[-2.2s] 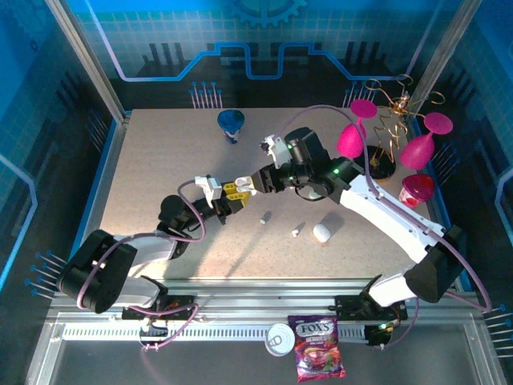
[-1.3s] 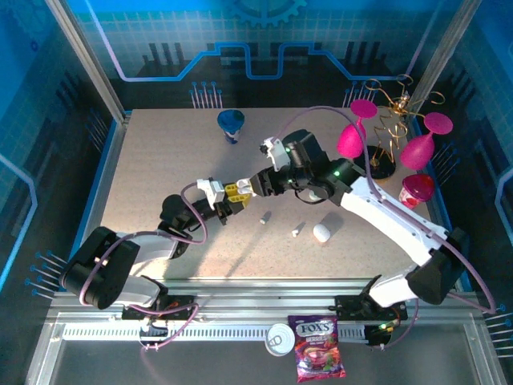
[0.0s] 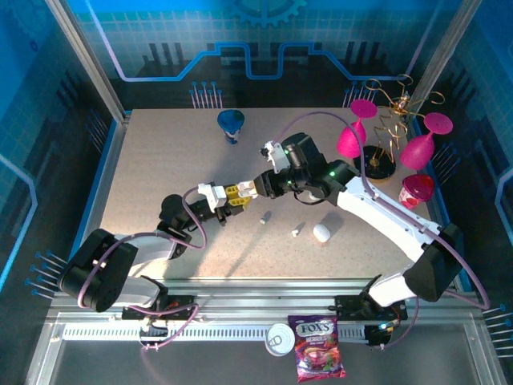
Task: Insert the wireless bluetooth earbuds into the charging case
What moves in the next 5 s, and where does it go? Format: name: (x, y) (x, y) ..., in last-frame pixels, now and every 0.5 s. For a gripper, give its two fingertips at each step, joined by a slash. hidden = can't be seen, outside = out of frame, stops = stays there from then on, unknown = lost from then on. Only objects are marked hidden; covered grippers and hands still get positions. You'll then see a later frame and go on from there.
white earbud: (253, 192) (253, 192) (253, 191) (254, 190) (264, 188) hidden hidden (289, 224) (289, 224) hidden (288, 225)
robot's right gripper: (256, 186)/(260, 184) (255, 186)/(262, 182) (252, 190)/(257, 188) (256, 187)/(259, 185) (271, 184)/(274, 182) (289, 207)/(292, 206) (290, 217)/(298, 217) (281, 216)/(291, 216) (283, 218)/(294, 217) (283, 225)/(294, 225) (284, 221)/(295, 221)

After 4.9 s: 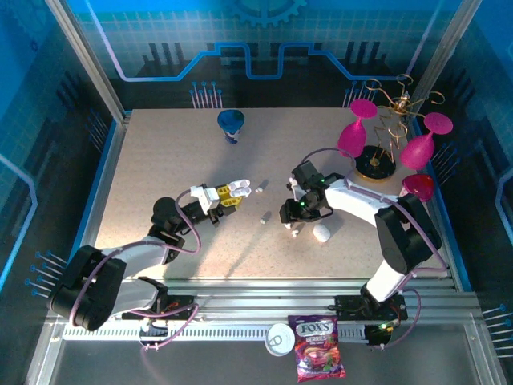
white oval charging case: (240, 188) (239, 189) (237, 188) (236, 190) (234, 191) (234, 191) (237, 192) (249, 189) (251, 187) (252, 185) (253, 183)
white earbud: (288, 225) hidden (282, 227) (283, 227) (283, 228) (285, 228) hidden (265, 185) hidden hidden hidden
robot's left gripper: (239, 190)/(241, 196) (238, 191)/(241, 196) (237, 190)/(240, 195) (233, 191)/(236, 197) (233, 193)/(236, 198) (233, 193)/(236, 198) (237, 194)/(240, 199) (249, 190)/(252, 195) (255, 190)/(258, 195) (257, 189)/(259, 194) (255, 186)/(258, 191)
robot's right gripper: (284, 221)/(295, 220) (280, 228)/(291, 228) (274, 222)/(285, 221) (276, 223)/(285, 220) (278, 227)/(285, 224) (279, 227)/(284, 225) (277, 205)/(282, 203) (268, 181)/(272, 178) (253, 181)/(256, 178) (248, 187)/(250, 183) (247, 187)/(250, 184)

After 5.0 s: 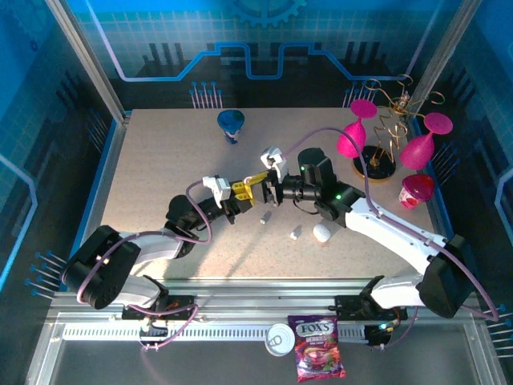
white oval charging case: (253, 183) (253, 182) (254, 181) (253, 181) (251, 181) (247, 182) (233, 183) stops
robot's left gripper: (255, 186)/(258, 191) (255, 185)/(257, 190) (255, 185)/(257, 190) (255, 186)/(257, 190) (254, 185)/(257, 190) (240, 180)/(243, 185) (231, 184)/(234, 189) stops
robot's right gripper: (247, 187)/(250, 184) (249, 185)/(258, 176) (251, 186)/(263, 175) (252, 186)/(265, 175) (257, 184)/(271, 173) (277, 172)/(291, 167) (250, 183)/(261, 182) (232, 185)/(239, 184) (230, 190)/(236, 189) (235, 196)/(244, 193) (244, 201)/(254, 198)

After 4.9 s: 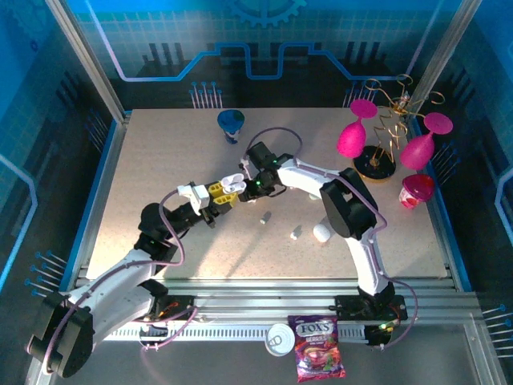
white oval charging case: (233, 184) (234, 184) (235, 184) (235, 184) (235, 185) (236, 185) (239, 186) (246, 187) (246, 189) stops
white earbud: (252, 201) (254, 208) (254, 208) (256, 209) (260, 208) (266, 207) (266, 202) (260, 192) (255, 192) (252, 193) (251, 195)
robot's left gripper: (233, 186)/(236, 191) (233, 186)/(236, 191) (234, 186)/(237, 191) (234, 186)/(237, 191) (234, 186)/(238, 191) (235, 186)/(238, 191) (240, 189)/(243, 194) (245, 190)/(248, 194) (245, 191)/(247, 195) (244, 194)/(246, 198) (245, 195)/(247, 200)
robot's right gripper: (241, 198)/(251, 195) (250, 199)/(259, 196) (258, 206)/(266, 207) (256, 208)/(263, 209) (258, 208)/(262, 208) (263, 206)/(268, 204) (273, 193)/(278, 189) (268, 194)/(272, 189) (257, 190)/(260, 184) (256, 191)/(259, 185) (256, 194)/(258, 187)

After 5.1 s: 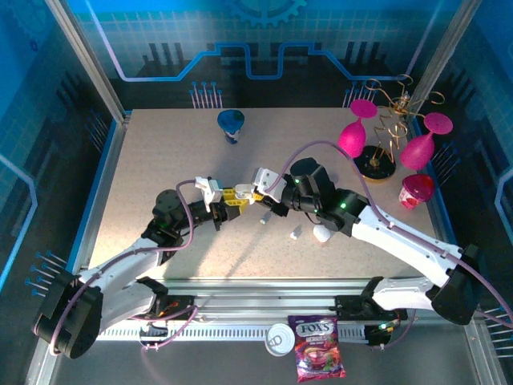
white oval charging case: (245, 192) (246, 191) (247, 191) (248, 194) (248, 194) (249, 197) (249, 198) (249, 199) (250, 201) (250, 197) (247, 181)
robot's left gripper: (245, 195)/(247, 200) (245, 195)/(247, 200) (245, 193)/(247, 198) (247, 195)/(249, 201) (247, 195)/(249, 201) (249, 198)/(250, 204) (249, 199)/(250, 205) (249, 197)/(250, 203) (251, 199)/(252, 205) (249, 191)/(253, 210) (214, 181)/(236, 206)
robot's right gripper: (256, 194)/(258, 187) (254, 199)/(256, 193) (259, 198)/(264, 184) (258, 190)/(268, 174) (258, 191)/(268, 176) (255, 177)/(265, 167) (254, 185)/(264, 174) (260, 199)/(266, 183) (256, 207)/(257, 197) (256, 204)/(256, 199) (249, 178)/(251, 176)

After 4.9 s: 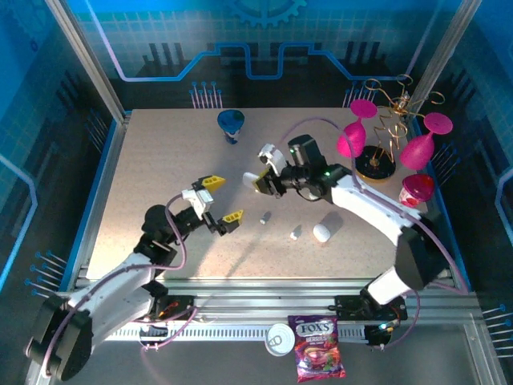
white oval charging case: (252, 180) (226, 184) (227, 185) (228, 186) (228, 187) hidden hidden hidden (228, 187) stops
white rounded square charging case: (321, 233) (321, 233) (321, 233) (321, 233) (320, 232) (314, 229) (296, 215) (270, 202) (263, 215) (260, 222) (260, 225)
robot's left gripper: (225, 181)/(243, 208) (197, 191)/(222, 210) (197, 197)/(222, 214) (231, 200)/(249, 220) (240, 194)/(256, 218) (240, 194)/(256, 218) (241, 186)/(259, 208) (258, 198)/(265, 222) (261, 213)/(261, 230) (261, 220)/(260, 234) (260, 225)/(260, 236)
robot's right gripper: (256, 183)/(258, 180) (230, 181)/(232, 180) (232, 189)/(241, 187) (278, 191)/(301, 186) (308, 230)/(332, 228) (314, 238)/(325, 236) (304, 228)/(312, 226) (272, 208)/(275, 200) (266, 226)/(267, 218) (267, 231)/(268, 223) (267, 234)/(268, 226)

